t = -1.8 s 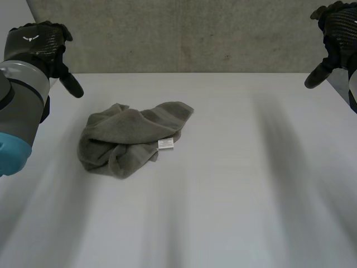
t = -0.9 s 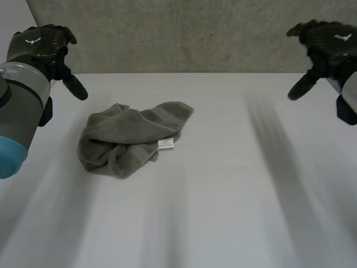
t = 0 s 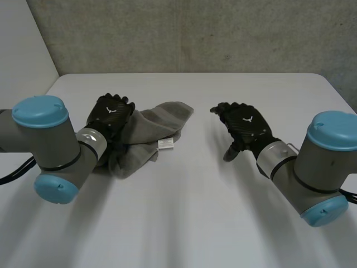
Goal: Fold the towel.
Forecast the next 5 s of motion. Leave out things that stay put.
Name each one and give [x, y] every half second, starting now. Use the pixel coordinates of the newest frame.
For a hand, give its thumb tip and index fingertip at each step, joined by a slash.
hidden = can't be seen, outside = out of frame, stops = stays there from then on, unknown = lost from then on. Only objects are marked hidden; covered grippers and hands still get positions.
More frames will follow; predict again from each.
gray towel: [131, 138] [132, 139] [150, 153] [165, 165] [164, 169] [163, 176] [176, 127] [183, 78] [167, 134] [158, 154] [156, 157]
left hand: [123, 148]/[133, 106] [116, 142]/[118, 116] [134, 147]/[144, 109] [142, 150]/[157, 105] [114, 149]/[126, 113] [114, 163]/[126, 143] [106, 110]/[115, 94] [104, 81]/[111, 63] [104, 146]/[112, 129] [86, 155]/[94, 123] [100, 143]/[116, 95]
right hand: [226, 159]/[211, 111] [225, 165]/[209, 117] [231, 155]/[215, 106] [234, 150]/[219, 99] [228, 159]/[210, 114] [219, 173]/[205, 153] [223, 119]/[210, 104] [233, 82]/[222, 66] [214, 163]/[202, 151] [183, 195]/[157, 156] [203, 155]/[176, 119]

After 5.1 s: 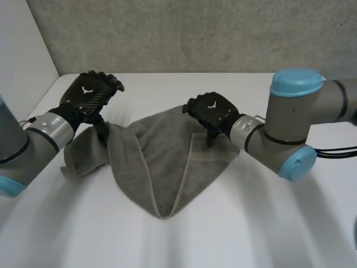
gray towel: [156, 157] [156, 157] [156, 157] [156, 157] [157, 156] [159, 155] [162, 155] [162, 154] [166, 160] [161, 153] [196, 70]
left hand: [105, 140]/[123, 89] [97, 124]/[116, 79] [112, 136]/[131, 96] [131, 156]/[153, 119] [136, 160]/[158, 124] [135, 164]/[158, 130] [126, 166]/[148, 141] [112, 158]/[124, 141] [100, 170]/[116, 150] [96, 138]/[106, 116] [82, 57]/[87, 42]
right hand: [210, 145]/[184, 111] [214, 152]/[192, 132] [213, 155]/[190, 133] [210, 157]/[187, 129] [213, 152]/[192, 128] [227, 153]/[208, 132] [245, 162]/[227, 140] [249, 168]/[231, 146] [254, 167]/[236, 144] [252, 149]/[237, 127] [266, 66]/[257, 43]

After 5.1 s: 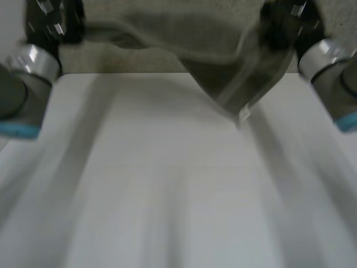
gray towel: [205, 50] [198, 86] [191, 121] [189, 138] [189, 131] [190, 124] [179, 112] [176, 75] [178, 110] [183, 135] [181, 145]
left hand: [78, 39]/[83, 26] [84, 84]/[91, 70] [90, 130]/[99, 114] [94, 152]/[103, 136] [84, 137]/[95, 118] [74, 121]/[87, 100] [50, 75]/[59, 47] [69, 35]/[73, 21] [83, 105]/[88, 85] [70, 114]/[78, 90] [87, 128]/[95, 103]
right hand: [270, 46]/[262, 23] [270, 103]/[257, 81] [271, 160]/[252, 139] [283, 188]/[262, 167] [297, 159]/[280, 140] [311, 130]/[298, 114] [319, 88]/[306, 74] [293, 44]/[284, 25] [281, 109]/[268, 91] [300, 111]/[287, 96] [277, 125]/[262, 101]

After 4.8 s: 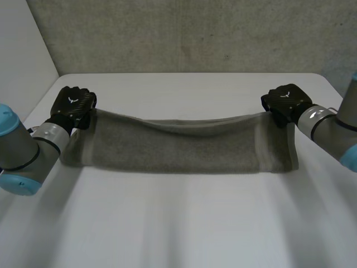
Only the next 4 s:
gray towel: [181, 145] [180, 145] [180, 145] [180, 145] [203, 146] [218, 150] [189, 151] stops
left hand: [85, 126]/[94, 108] [89, 131]/[97, 96] [86, 144]/[95, 102] [86, 157]/[95, 112] [94, 160]/[100, 115] [92, 161]/[98, 115] [93, 163]/[99, 117] [132, 163]/[148, 119] [160, 160]/[175, 118]
right hand: [279, 125]/[266, 108] [273, 126]/[256, 91] [276, 151]/[258, 113] [281, 173]/[263, 140] [312, 153]/[300, 135] [277, 149]/[264, 128] [181, 160]/[160, 128] [229, 173]/[207, 132] [247, 189]/[227, 148]

